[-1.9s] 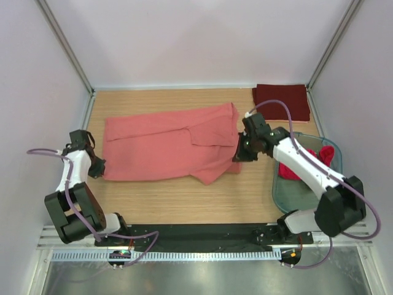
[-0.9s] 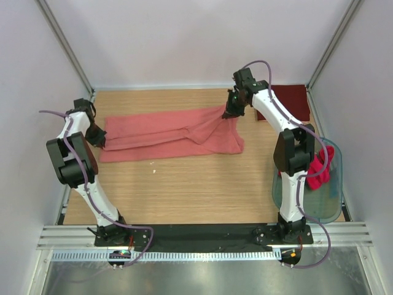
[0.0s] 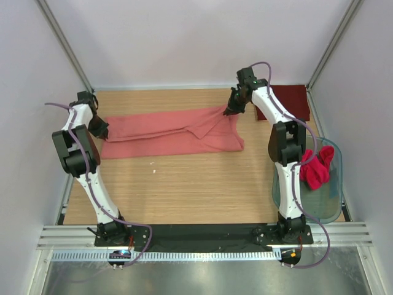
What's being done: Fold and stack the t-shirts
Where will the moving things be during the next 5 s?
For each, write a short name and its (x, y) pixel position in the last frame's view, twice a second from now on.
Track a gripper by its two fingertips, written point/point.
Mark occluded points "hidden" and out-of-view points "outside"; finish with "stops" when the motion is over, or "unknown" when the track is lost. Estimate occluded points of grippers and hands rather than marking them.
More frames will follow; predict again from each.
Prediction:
robot's left gripper: (106, 139)/(106, 138) (106, 137)/(106, 136) (107, 138)/(108, 137) (103, 138)/(109, 133) (108, 131)/(114, 126) (136, 146)/(140, 143) (136, 144)/(140, 140) stops
robot's right gripper: (226, 114)/(226, 114) (222, 112)/(222, 112) (220, 111)/(220, 111) (217, 100)/(221, 103) (199, 118)/(206, 121) (203, 124)/(209, 127) (198, 118)/(204, 121) (197, 111)/(203, 115) (204, 119)/(211, 124) (202, 121)/(209, 126) (199, 118)/(205, 123)

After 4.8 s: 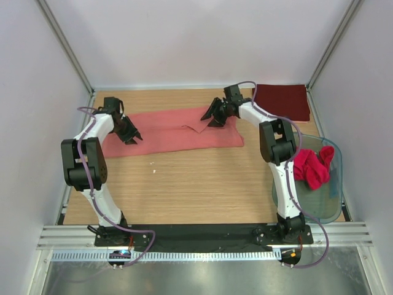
salmon pink t-shirt: (174, 130) (174, 130) (174, 130) (174, 130) (175, 128) (175, 127) (175, 129) (190, 143) (201, 154) stops
robot's left gripper: (138, 142)/(142, 139) (138, 142)/(142, 139) (132, 141)/(137, 138) (122, 153)/(129, 150) (134, 161)/(142, 159) (132, 145)/(142, 143) (138, 161)/(148, 160) (199, 188)/(209, 189) (182, 143)/(192, 140) (142, 142)/(154, 138) (137, 147)/(150, 143)
robot's right gripper: (201, 120)/(208, 125) (183, 92)/(186, 99) (212, 117)/(220, 121) (223, 138)/(233, 139) (228, 120)/(238, 120) (232, 94)/(250, 96) (249, 130)/(268, 134) (252, 143)/(271, 146) (238, 134)/(256, 137) (211, 114)/(226, 115) (188, 118)/(201, 116)

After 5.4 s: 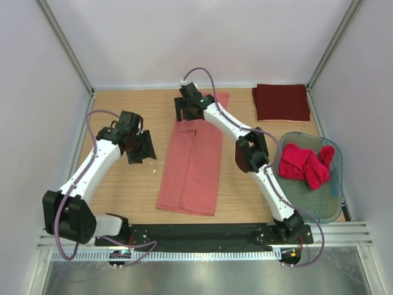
salmon pink t-shirt: (195, 153) (195, 153) (195, 153) (195, 153) (195, 153) (195, 152) (197, 144) (198, 133) (198, 130) stops
robot's left gripper: (143, 161)/(155, 157) (151, 188)/(162, 182) (152, 201)/(163, 195) (153, 208)/(162, 202) (155, 207)/(162, 202) (159, 205)/(160, 204) (166, 172)/(166, 172) (176, 138)/(176, 138) (175, 132)/(175, 132) (172, 132)/(175, 131) (162, 138)/(173, 134)
robot's right gripper: (179, 119)/(193, 117) (209, 160)/(223, 162) (215, 198)/(226, 203) (211, 205)/(221, 210) (209, 207)/(217, 211) (211, 209)/(212, 210) (214, 181)/(214, 181) (219, 150)/(219, 150) (218, 139)/(218, 139) (218, 135)/(220, 136) (225, 135)/(234, 140)

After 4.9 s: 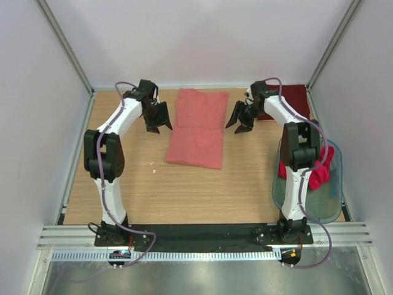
salmon pink t-shirt: (198, 129) (198, 129) (198, 129) (201, 136) (205, 139) stops
robot's left gripper: (161, 133)/(172, 129) (166, 155)/(176, 152) (168, 161)/(177, 159) (170, 165)/(179, 163) (174, 152)/(181, 151) (179, 145)/(185, 144) (182, 144)/(182, 144) (183, 139)/(183, 139) (177, 141)/(183, 140) (187, 142)/(188, 141) (191, 149)/(191, 149)
robot's right gripper: (226, 128)/(234, 133) (218, 168)/(227, 172) (217, 165)/(224, 168) (227, 174)/(227, 174) (229, 158)/(237, 159) (224, 139)/(232, 140) (229, 139)/(229, 139) (228, 136)/(228, 136) (227, 130)/(236, 131) (207, 147)/(207, 147) (183, 169)/(183, 169)

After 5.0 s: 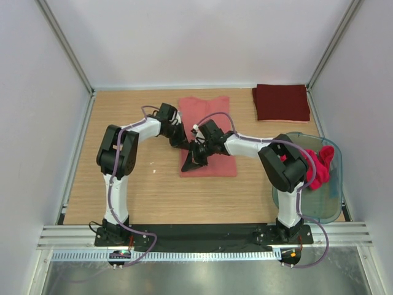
robot's left gripper: (191, 149)/(191, 148) (191, 148)/(191, 148) (191, 148)/(191, 148) (190, 148)/(190, 148) (190, 148)/(190, 148) (187, 148)/(187, 148) (191, 149)/(191, 149) (189, 163)/(190, 163) (173, 168)/(183, 167) (169, 180)/(180, 178) (174, 174)/(184, 171)
robot's right gripper: (183, 170)/(183, 170) (182, 171)/(182, 171) (184, 179)/(184, 179) (187, 164)/(187, 164) (193, 174)/(193, 174) (207, 176)/(207, 176) (219, 170)/(219, 170) (229, 178)/(229, 178) (235, 175)/(243, 178) (233, 174)/(242, 177) (227, 171)/(236, 174)

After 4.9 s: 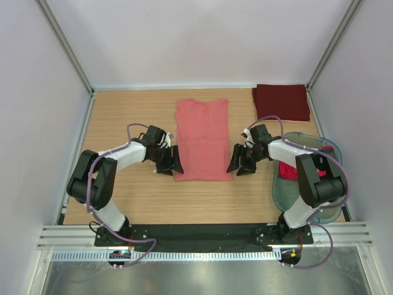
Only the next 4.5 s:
salmon pink t-shirt: (203, 140) (203, 140) (202, 142) (200, 154) (199, 153) (198, 143) (198, 140) (198, 139) stops
robot's left gripper: (173, 174)/(183, 172) (181, 171)/(188, 169) (184, 171)/(185, 171) (177, 190)/(177, 189) (178, 181)/(178, 181) (177, 150)/(177, 150) (181, 138)/(181, 138) (179, 138)/(180, 138) (168, 130)/(175, 126) (167, 139)/(172, 135)
robot's right gripper: (228, 171)/(237, 174) (221, 169)/(229, 171) (224, 171)/(224, 171) (225, 184)/(225, 184) (225, 178)/(225, 178) (221, 149)/(221, 149) (219, 137)/(219, 137) (216, 133)/(217, 134) (221, 116)/(229, 120) (214, 138)/(218, 138)

